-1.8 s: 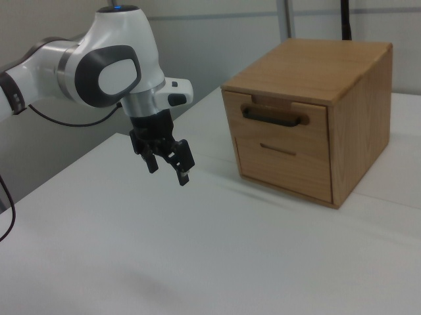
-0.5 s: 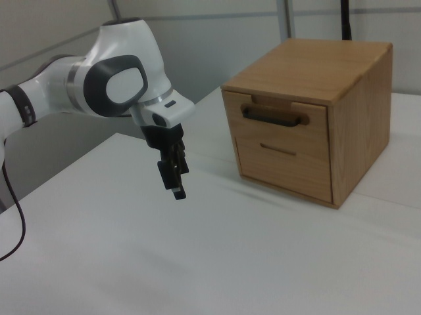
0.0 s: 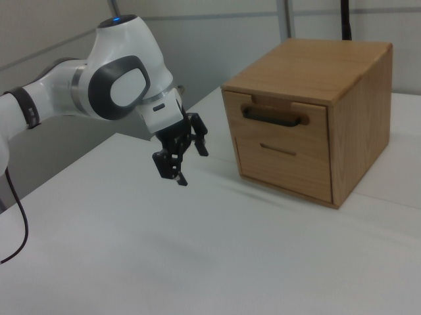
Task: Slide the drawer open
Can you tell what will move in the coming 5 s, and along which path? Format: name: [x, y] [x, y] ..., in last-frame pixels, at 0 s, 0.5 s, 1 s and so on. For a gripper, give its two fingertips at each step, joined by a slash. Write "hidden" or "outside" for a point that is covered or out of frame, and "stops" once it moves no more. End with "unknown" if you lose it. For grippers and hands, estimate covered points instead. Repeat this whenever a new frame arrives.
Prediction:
wooden drawer with black handle: [303, 106] [303, 106] [303, 106] [303, 106] [301, 107] [298, 110] [296, 112] [290, 118] [283, 125] [276, 131] [267, 139]
gripper: [188, 185]/[207, 158] [223, 164]/[239, 133] [247, 149]/[257, 117] [266, 136]/[272, 108] [269, 124]/[271, 113] [269, 123]/[270, 117] [263, 128]/[264, 122] [254, 137]/[255, 131] [242, 147]/[244, 141] [237, 153]/[239, 147] [227, 169]/[229, 163]

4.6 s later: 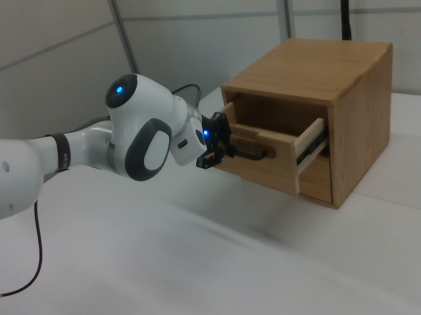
wooden drawer with black handle: [274, 133] [266, 141] [257, 149] [252, 154] stops
gripper: [235, 156]/[237, 149] [225, 170]/[228, 164] [213, 179]/[216, 173] [206, 182]/[210, 176] [188, 182]/[200, 168] [167, 197]/[189, 169] [171, 198]/[173, 172] [181, 195]/[165, 177] [185, 198]/[160, 186] [188, 206]/[163, 194] [206, 207]/[179, 194]

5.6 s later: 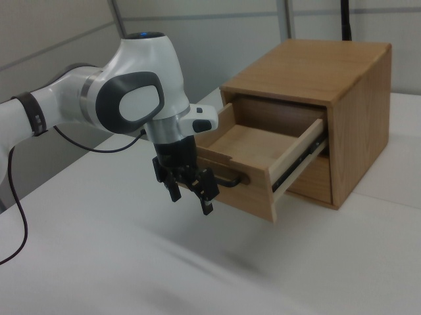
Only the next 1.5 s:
gripper: [211, 214]/[182, 202] [200, 204]/[170, 193] [199, 199]/[170, 189] [200, 195]/[170, 184]

